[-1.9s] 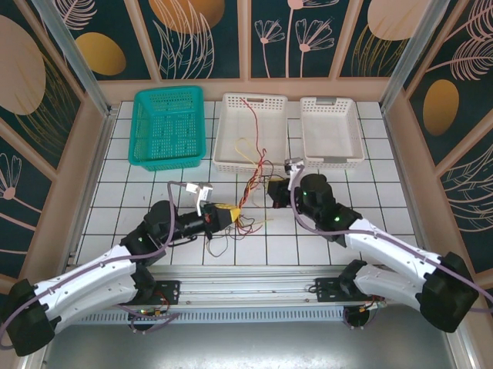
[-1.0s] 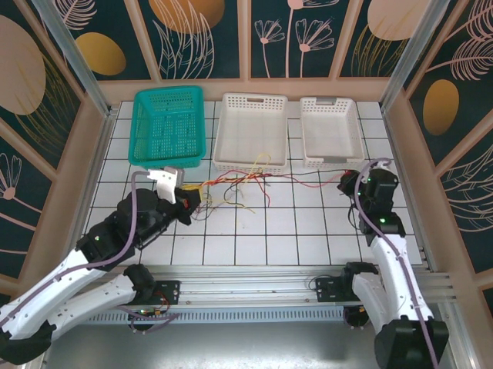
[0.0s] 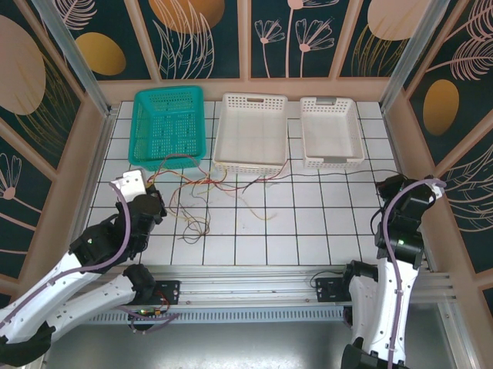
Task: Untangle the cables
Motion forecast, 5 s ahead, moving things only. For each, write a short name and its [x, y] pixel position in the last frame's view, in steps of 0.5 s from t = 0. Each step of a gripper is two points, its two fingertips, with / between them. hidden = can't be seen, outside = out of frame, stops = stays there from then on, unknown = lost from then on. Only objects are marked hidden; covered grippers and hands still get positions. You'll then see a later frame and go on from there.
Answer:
black cable: [333, 175] [328, 169] [319, 137] [307, 91] [287, 82] [277, 92] [266, 108] [255, 124] [246, 137] stops
yellow cable: [187, 192] [197, 195] [210, 200] [224, 204] [228, 208] [231, 208] [233, 208] [235, 208] [236, 208] stops
red cable: [186, 169] [197, 174] [213, 179] [231, 187] [230, 195] [232, 196] [233, 196] [234, 195] stops
red cable: [230, 181] [230, 187] [242, 185] [253, 180] [251, 193] [253, 191] [254, 191] [254, 191] stops
red cable: [202, 188] [212, 192] [228, 189] [244, 185] [246, 196] [248, 194] [249, 194] [250, 194] stops
yellow cable: [235, 195] [239, 200] [257, 202] [278, 199] [286, 207] [289, 205] [291, 206] stops
black cable: [239, 186] [261, 190] [277, 178] [285, 155] [285, 172] [293, 166] stops
robot's left gripper: [148, 185]/[149, 185] [165, 183]/[166, 183] [186, 192]/[186, 192] [195, 206]/[195, 206] [198, 212]/[198, 212] [204, 212]/[204, 212] [208, 211]/[208, 211] [210, 210]/[210, 210] [210, 209]/[211, 209] [212, 208]/[213, 208] [218, 204]/[219, 204]
robot's right gripper: [396, 178]/[397, 179] [379, 167]/[379, 168] [338, 116]/[339, 116] [339, 20]/[339, 20] [325, 26]/[326, 26] [313, 24]/[313, 24] [282, 52]/[282, 52] [262, 101]/[262, 101] [258, 118]/[264, 119] [253, 131]/[266, 132] [240, 210]/[250, 206]

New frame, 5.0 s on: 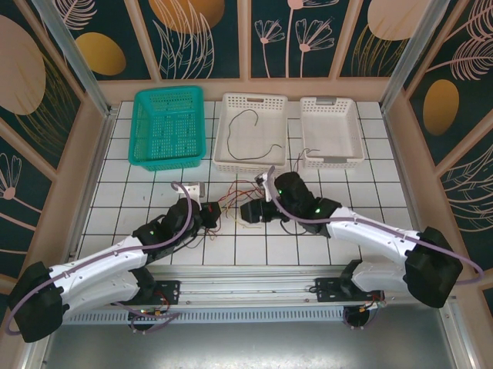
yellow cable: [240, 208] [240, 208] [249, 202] [270, 188] [293, 168] [328, 152] [371, 139] [360, 130] [334, 123] [337, 115] [349, 124]
red cable: [236, 193] [236, 193] [235, 191] [230, 185] [222, 175] [214, 169] [205, 166] [206, 167] [210, 169] stops
red cable: [258, 191] [258, 191] [253, 192] [244, 189] [238, 177] [229, 168] [219, 161] [213, 162] [208, 167] stops
red cable: [253, 194] [253, 194] [253, 196] [257, 195] [269, 182] [280, 185] [291, 201] [293, 204] stops
yellow cable: [294, 206] [294, 206] [289, 208] [281, 205] [280, 194] [287, 193] [300, 200] [305, 202] [308, 203] stops
black cable: [200, 231] [200, 231] [202, 231] [208, 230] [214, 227] [224, 224] [236, 223] stops
black cable: [291, 170] [291, 170] [284, 176] [270, 184] [261, 174] [247, 176] [229, 186] [224, 196] [222, 207] [221, 211] [221, 211]
robot's left gripper: [218, 204]/[219, 204] [220, 204]/[220, 204] [215, 200]/[216, 200] [204, 193]/[204, 193] [181, 185]/[182, 185] [178, 182]/[178, 182] [163, 183]/[164, 183] [164, 182]/[165, 182] [174, 183]/[175, 183] stops
robot's right gripper: [240, 211]/[250, 207] [229, 219]/[240, 215] [243, 205]/[243, 205] [294, 178]/[294, 178] [344, 160]/[344, 160] [371, 147]/[371, 147] [406, 146]/[406, 146] [399, 145]/[399, 145] [378, 122]/[378, 122] [370, 108]/[370, 108] [371, 107]/[371, 107]

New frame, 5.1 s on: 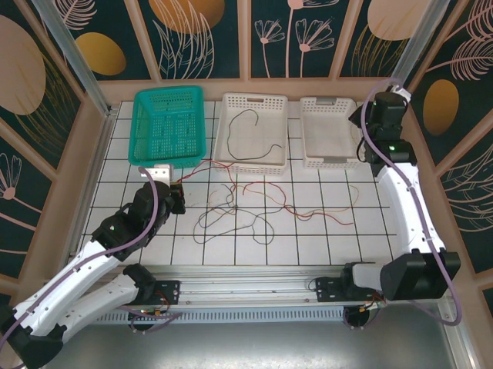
yellow cable: [350, 125] [350, 142] [342, 129] [328, 142] [324, 147] [324, 146] [324, 145] [324, 142] [321, 141] [319, 140] [317, 138]
red cable: [207, 169] [208, 170] [208, 170] [208, 170] [210, 171] [211, 171] [212, 171] [213, 171] [215, 171] stops
robot's right gripper: [369, 108]/[369, 108] [350, 130]/[350, 130] [356, 96]/[356, 96] [338, 128]/[338, 128] [325, 137]/[325, 137] [324, 132]/[329, 135] [326, 128]/[335, 133] [330, 116]/[341, 123] [321, 120]/[332, 126] [308, 142]/[319, 147] [323, 133]/[334, 137]

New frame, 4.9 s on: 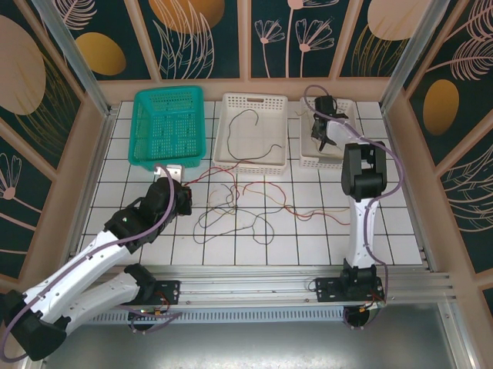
robot's right gripper: [322, 134]/[333, 138] [322, 131]/[333, 136] [312, 122]/[323, 126] [307, 116]/[317, 119] [315, 121]/[325, 123] [305, 122]/[315, 124] [300, 111]/[307, 113] [298, 119]/[304, 120] [301, 120]/[304, 120] [304, 121]/[304, 121] [315, 126]/[315, 126]

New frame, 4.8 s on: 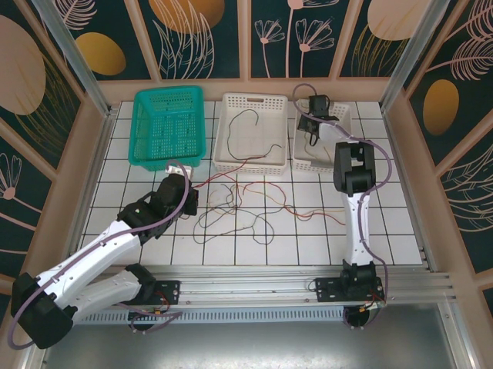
red cable: [221, 181] [221, 181] [221, 181] [221, 181] [230, 182] [240, 184] [248, 187] [251, 193] [253, 196] stops
red cable: [226, 171] [226, 171] [226, 171] [226, 171] [233, 175] [240, 178] [248, 183] [254, 189] stops
robot's left gripper: [190, 191]/[190, 191] [190, 191]/[190, 191] [190, 191]/[191, 192] [190, 192]/[191, 192] [194, 192]/[194, 192] [215, 198]/[216, 198] [229, 197]/[229, 197] [234, 201]/[234, 201] [237, 205]/[237, 205] [235, 206]/[239, 206] [233, 209]/[239, 209]
robot's right gripper: [309, 123]/[309, 123] [319, 124]/[319, 124] [319, 130]/[319, 130] [315, 129]/[321, 132] [322, 108]/[332, 114] [262, 164]/[272, 165] [246, 194]/[255, 191] [244, 195]/[252, 193] [246, 187]/[248, 187] [250, 185]/[250, 185] [253, 185]/[253, 185]

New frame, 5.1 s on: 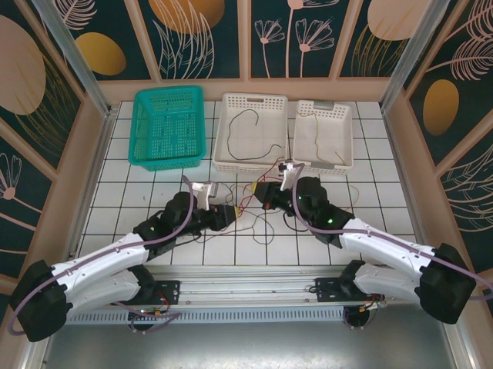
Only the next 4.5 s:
red cable: [253, 197] [250, 196] [246, 197] [243, 199] [231, 186] [197, 136] [175, 106] [171, 112] [175, 112] [176, 116]
red cable: [257, 188] [254, 190] [251, 191] [248, 194] [246, 196] [243, 200] stops
robot's left gripper: [233, 210]/[238, 210] [235, 209]/[242, 211] [234, 213]/[240, 217] [234, 216]/[238, 218] [226, 207]/[227, 207] [194, 165]/[194, 165] [160, 120]/[160, 120] [160, 128]/[161, 128] [165, 129]/[166, 129] [164, 137]/[173, 133]
robot's right gripper: [254, 184]/[254, 184] [246, 191]/[246, 191] [244, 190]/[244, 190] [234, 190]/[234, 190] [232, 190]/[236, 189] [259, 181]/[268, 180] [270, 186]/[277, 182] [278, 193]/[290, 187] [282, 199]/[295, 191] [281, 200]/[294, 192]

